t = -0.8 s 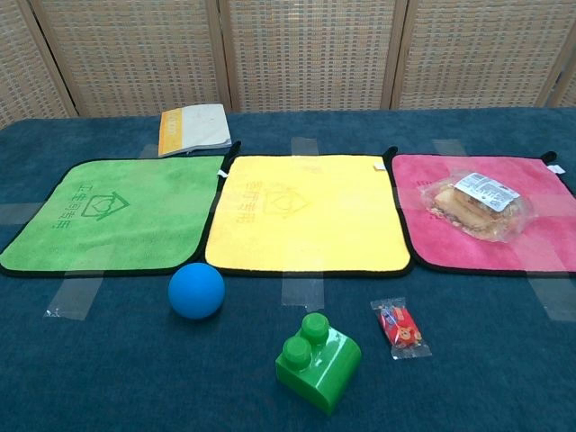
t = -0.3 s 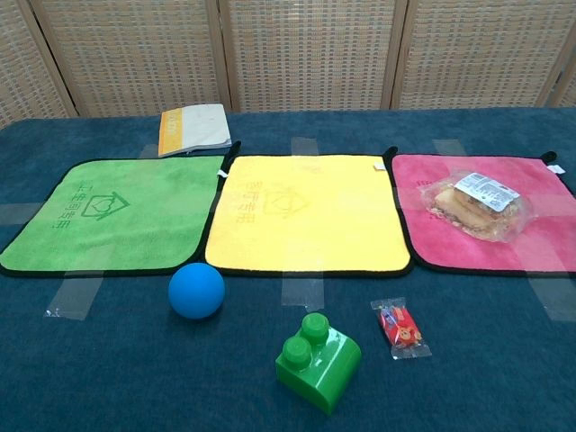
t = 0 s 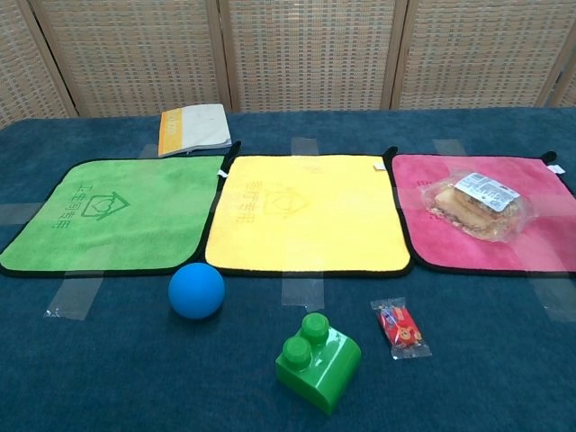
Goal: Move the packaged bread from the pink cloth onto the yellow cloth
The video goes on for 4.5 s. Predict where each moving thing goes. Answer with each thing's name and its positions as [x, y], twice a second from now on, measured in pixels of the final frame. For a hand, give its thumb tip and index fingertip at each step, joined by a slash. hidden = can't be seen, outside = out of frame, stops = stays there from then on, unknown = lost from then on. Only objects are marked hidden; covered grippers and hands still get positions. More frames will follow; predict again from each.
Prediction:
packaged bread: [477, 206] [477, 206] [464, 206] [424, 204] [379, 202] [340, 203] [306, 206] [293, 207] stops
black five-fingered robot hand: outside outside [528, 196]/[497, 175] [471, 196]/[445, 177] [422, 190]/[398, 172] [379, 191]/[359, 174] [339, 194]/[322, 177] [344, 177]/[326, 151] [413, 149]/[390, 111] [574, 131]/[552, 94]

